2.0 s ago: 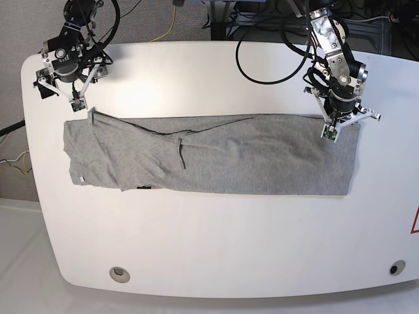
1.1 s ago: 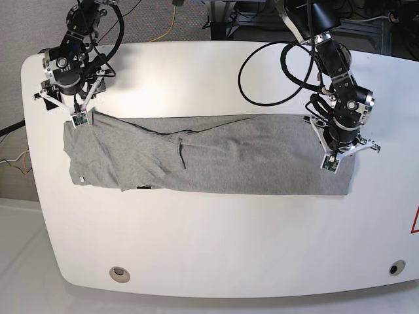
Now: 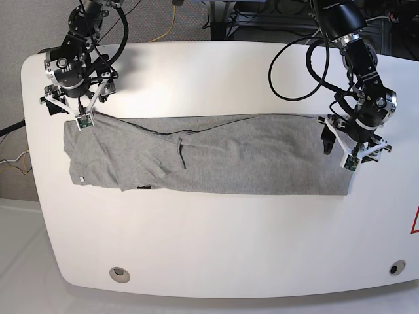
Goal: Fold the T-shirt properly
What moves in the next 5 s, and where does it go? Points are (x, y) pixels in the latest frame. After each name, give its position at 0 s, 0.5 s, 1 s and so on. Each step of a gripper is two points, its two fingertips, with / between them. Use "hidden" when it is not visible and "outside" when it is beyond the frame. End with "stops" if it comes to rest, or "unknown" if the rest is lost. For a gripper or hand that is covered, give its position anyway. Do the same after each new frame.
robot's left gripper: (354, 165)/(330, 156) (361, 149)/(346, 146) (374, 137)/(358, 137) (373, 135)/(353, 139) (370, 141)/(353, 146) (363, 159)/(347, 164) (359, 155)/(343, 159) (347, 147)/(341, 148) (345, 148)/(343, 149) (338, 153)/(324, 154) (338, 151)/(325, 151)
robot's right gripper: (101, 101)/(71, 110) (126, 124)/(97, 125) (150, 137)/(119, 144) (131, 130)/(101, 139) (135, 118)/(109, 119) (137, 117)/(110, 120) (136, 121)/(110, 123) stops

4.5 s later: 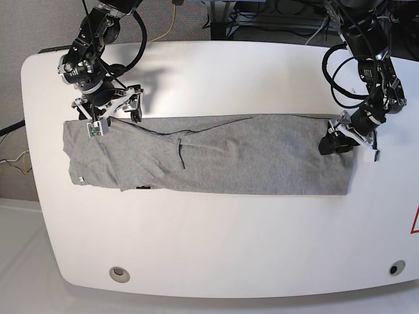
robot's left gripper: (338, 153)/(324, 154) (338, 151)/(325, 151) (371, 158)/(357, 159) (363, 163)/(346, 164) (363, 159)/(347, 160) (356, 153)/(340, 154) (359, 149)/(344, 151) (342, 149)/(327, 150) (322, 149)/(312, 148) (321, 149)/(319, 149) (342, 163)/(340, 163)
robot's right gripper: (138, 122)/(112, 125) (139, 122)/(113, 125) (144, 120)/(119, 122) (140, 122)/(115, 124) (147, 120)/(122, 124) (154, 126)/(128, 130) (156, 127)/(131, 132) (154, 128)/(129, 132) stops

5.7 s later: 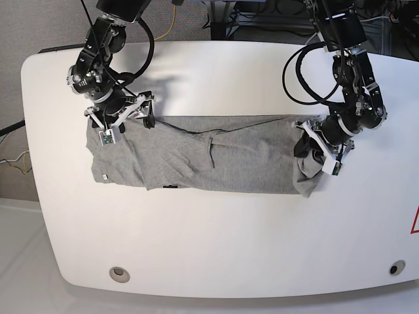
grey T-shirt: (207, 154) (196, 154) (190, 154) stops
robot's left gripper: (301, 159)/(298, 159) (272, 160)/(270, 159) (240, 165)/(238, 164) (239, 170)/(237, 170) (231, 174)/(229, 173) (200, 174)/(185, 163) (195, 183)/(178, 167) (208, 200)/(189, 179) (247, 168)/(229, 150) (254, 154)/(237, 136) (265, 145)/(248, 127)
robot's right gripper: (151, 128)/(126, 132) (150, 128)/(125, 132) (149, 127)/(124, 131) (149, 126)/(124, 130) (150, 126)/(124, 130) (150, 126)/(125, 130) (151, 125)/(125, 129) (151, 125)/(125, 129) (150, 124)/(125, 128) (127, 123)/(102, 127) (105, 129)/(80, 132)

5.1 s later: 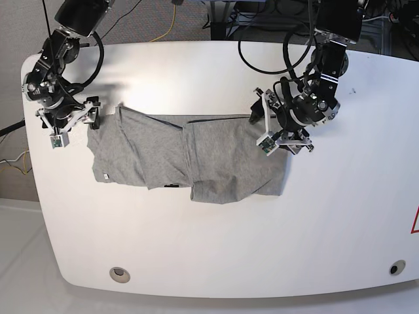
grey T-shirt: (190, 154) (190, 154) (190, 154) (190, 154) (191, 154) (192, 154) (203, 156) (221, 159) (240, 161) (249, 161) (259, 163)
robot's left gripper: (269, 146)/(252, 127) (266, 150)/(248, 132) (269, 151)/(251, 133) (269, 151)/(252, 132) (269, 152)/(252, 134) (268, 151)/(250, 132) (278, 158)/(259, 140) (272, 157)/(254, 139) (269, 151)/(251, 134) (271, 150)/(253, 133) (300, 162)/(282, 148)
robot's right gripper: (99, 129)/(75, 131) (105, 138)/(82, 138) (105, 142)/(84, 140) (109, 143)/(89, 141) (103, 134)/(102, 134) (110, 135)/(109, 135) (125, 142)/(124, 142) (153, 141)/(152, 142) (170, 144)/(169, 144) (199, 152)/(198, 152) (223, 148)/(222, 149)

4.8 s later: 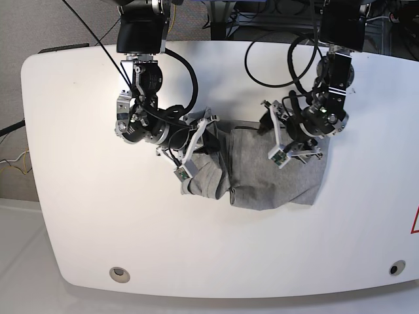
grey T-shirt: (255, 162) (264, 164) (266, 164) (265, 162) (265, 161) (266, 160) (263, 158) (256, 158) (248, 158) (242, 158) (242, 158)
robot's left gripper: (281, 155)/(263, 138) (307, 171)/(301, 167) (301, 171)/(284, 159) (283, 156)/(266, 142) (278, 160)/(271, 154) (274, 141)/(267, 135) (272, 151)/(265, 145) (274, 153)/(267, 147) (285, 160)/(278, 154) (307, 175)/(299, 170) (318, 182)/(310, 177)
robot's right gripper: (217, 149)/(216, 150) (232, 159)/(230, 160) (215, 185)/(204, 188) (200, 191)/(196, 192) (223, 181)/(221, 182) (226, 153)/(223, 154) (222, 152)/(220, 153) (212, 156)/(209, 157) (205, 156)/(202, 157) stops

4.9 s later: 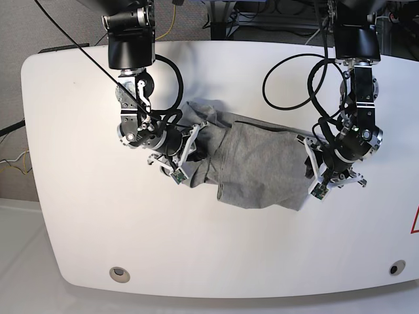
grey T-shirt: (242, 158) (242, 158) (241, 158) (241, 157) (241, 155) (240, 149) (241, 145) (240, 144) (240, 144) (240, 144) (235, 145)
robot's left gripper: (317, 184)/(310, 179) (316, 178)/(309, 173) (312, 165)/(305, 161) (303, 155)/(296, 151) (302, 150)/(295, 145) (301, 142)/(294, 138) (298, 130)/(291, 125) (297, 129)/(290, 125) (297, 129)/(290, 125) (297, 130)/(290, 126) (291, 130)/(284, 125)
robot's right gripper: (201, 156)/(198, 158) (201, 155)/(198, 157) (201, 155)/(198, 156) (201, 154)/(198, 156) (201, 153)/(198, 154) (199, 149)/(197, 151) (199, 149)/(196, 151) (196, 153)/(193, 154) (182, 168)/(169, 176) (185, 152)/(162, 166) (179, 141)/(157, 155)

